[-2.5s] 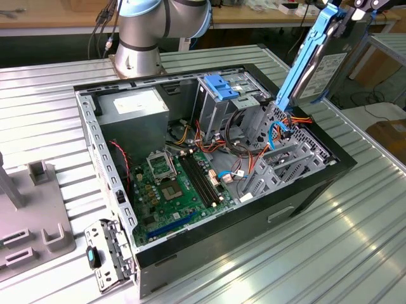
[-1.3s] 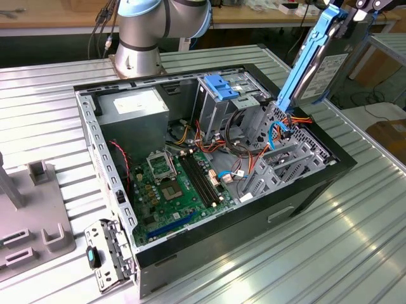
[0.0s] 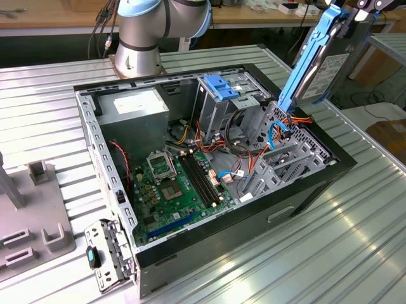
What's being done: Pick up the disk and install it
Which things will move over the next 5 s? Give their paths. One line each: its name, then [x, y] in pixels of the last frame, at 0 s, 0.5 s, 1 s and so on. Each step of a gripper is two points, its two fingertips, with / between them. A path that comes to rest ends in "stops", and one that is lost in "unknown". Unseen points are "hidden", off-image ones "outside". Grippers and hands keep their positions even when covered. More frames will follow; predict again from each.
hard disk in blue caddy: [329, 56] [329, 56] [330, 56] [331, 56] [333, 55] [333, 55] [333, 55] [335, 56] [337, 57] stops
black Robotiq gripper: [343, 32]/[350, 37] [343, 32]/[351, 37] [344, 32]/[352, 37] [345, 32]/[352, 37] [347, 32]/[354, 37] [347, 32]/[355, 37] [347, 32]/[355, 37] [349, 33]/[357, 38] [351, 34]/[359, 39] stops

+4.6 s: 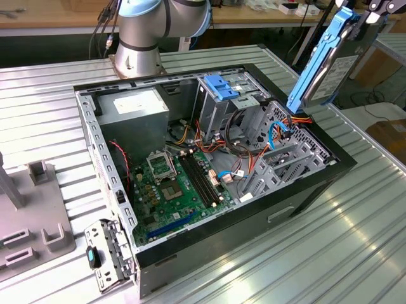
hard disk in blue caddy: [338, 58] [339, 58] [340, 58] [341, 58] [342, 59] [344, 60] [346, 61] [348, 62] [349, 68] [348, 74] [346, 76]
black Robotiq gripper: [353, 34]/[360, 39] [354, 34]/[361, 39] [355, 34]/[362, 39] [356, 34]/[363, 39] [357, 35]/[365, 41] [359, 37]/[367, 42] [361, 38]/[368, 43] [363, 39]/[371, 44] [365, 45]/[372, 50] [364, 52]/[371, 58] [360, 54]/[368, 60]

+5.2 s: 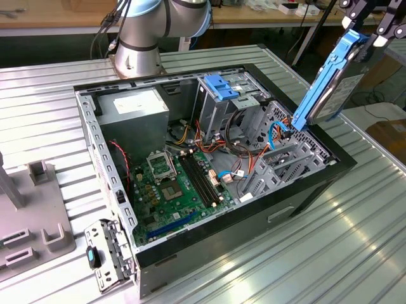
black Robotiq gripper: [359, 55]/[367, 61] [359, 56]/[366, 61] [358, 56]/[366, 62] [357, 57]/[365, 63] [356, 58]/[363, 64] [354, 58]/[361, 63] stops

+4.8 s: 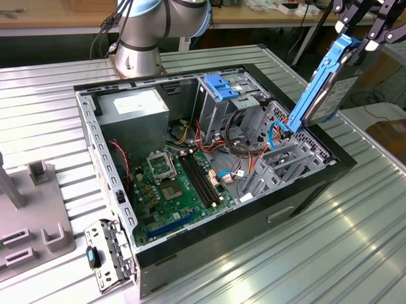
hard disk in blue caddy: [338, 80] [338, 80] [337, 81] [334, 84] [332, 88] [332, 97] [330, 106] [322, 114] [317, 119] [314, 122] [312, 123]
black Robotiq gripper: [351, 59]/[358, 65] [351, 59]/[358, 65] [350, 60]/[358, 66] [348, 64]/[355, 69] [344, 69]/[352, 75] [344, 78]/[351, 85] [341, 88]/[349, 94] [333, 96]/[341, 103] [327, 101]/[335, 108] [323, 104]/[331, 111] [321, 106]/[329, 113]

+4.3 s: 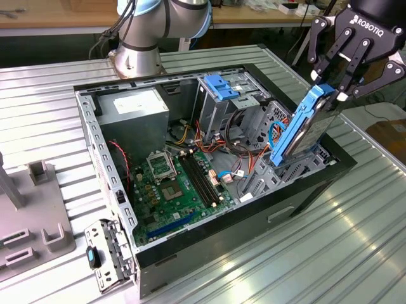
hard disk in blue caddy: [315, 122] [313, 123] [311, 124] stops
black Robotiq gripper: [324, 104]/[332, 111] [322, 105]/[329, 112] [319, 106]/[327, 113] [317, 108]/[325, 115] [318, 107]/[326, 114] [319, 106]/[327, 113] [320, 105]/[327, 111] [319, 105]/[327, 112] [317, 106]/[324, 113] [314, 108]/[322, 115] [316, 106]/[324, 112]

